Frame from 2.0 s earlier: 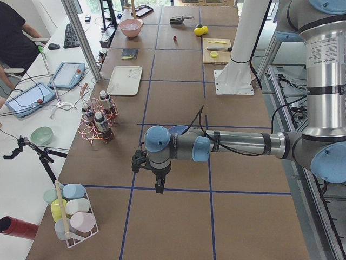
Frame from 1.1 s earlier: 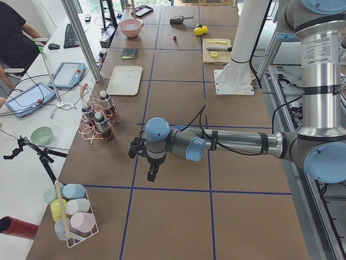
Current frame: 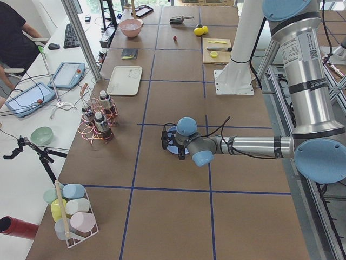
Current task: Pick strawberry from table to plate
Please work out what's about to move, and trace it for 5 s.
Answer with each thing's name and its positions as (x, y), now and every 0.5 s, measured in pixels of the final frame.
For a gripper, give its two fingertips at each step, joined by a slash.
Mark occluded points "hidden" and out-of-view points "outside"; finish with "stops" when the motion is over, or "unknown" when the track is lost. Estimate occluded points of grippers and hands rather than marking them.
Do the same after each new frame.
blue plate: (181, 140) (181, 140) (181, 140) (181, 137) (181, 134) (179, 128) (169, 108) (159, 89) (170, 78) (173, 76) (174, 77)
robot's left gripper: (179, 157)/(179, 141) (180, 157)/(179, 143) (180, 158)/(180, 147) (180, 157)/(180, 151) (180, 152)/(180, 151) (180, 144)/(180, 143) (168, 123)/(168, 123) (163, 100)/(163, 99) (174, 87)/(173, 86) (180, 85)/(180, 85) (181, 87)/(180, 85)
robot's right gripper: (169, 1)/outside (168, 1)/outside (168, 1)/outside (168, 1)/outside (168, 1)/outside (168, 1)/outside (167, 2)/outside (166, 6)/(166, 3) (165, 14)/(166, 11) (166, 19)/(168, 16) (167, 22)/(169, 18)

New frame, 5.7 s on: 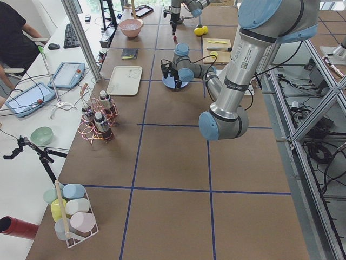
red strawberry: (175, 38) (175, 38) (175, 38) (174, 36) (173, 38) (172, 49) (172, 61) (174, 72) (175, 78) stops
robot's left gripper: (177, 88)/(173, 78) (174, 90)/(170, 79) (173, 91)/(170, 80) (172, 91)/(169, 80) (170, 93)/(167, 82) (160, 106)/(159, 94) (150, 124)/(152, 112) (146, 133)/(150, 120) (142, 136)/(147, 124) stops
robot's right gripper: (173, 34)/(173, 29) (174, 38)/(174, 33) (174, 39)/(174, 35) (174, 39)/(174, 37) (171, 35)/(171, 33) (167, 42)/(167, 41) (172, 62)/(172, 60) (174, 76)/(174, 74) (174, 80)/(174, 77) (173, 81)/(174, 76) (171, 72)/(173, 66)

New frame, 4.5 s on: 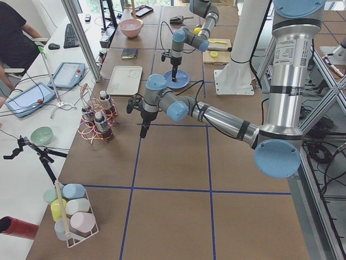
robot's left gripper: (142, 137)/(147, 124) (142, 138)/(147, 125) (143, 150)/(148, 136) (143, 174)/(150, 157) (149, 182)/(155, 164) (154, 184)/(158, 166) stops
robot's right gripper: (173, 81)/(174, 76) (171, 70)/(172, 64) (166, 45)/(167, 38) (162, 25)/(161, 19) (163, 12)/(161, 7) (165, 4)/(164, 1) (170, 4)/(169, 0) stops

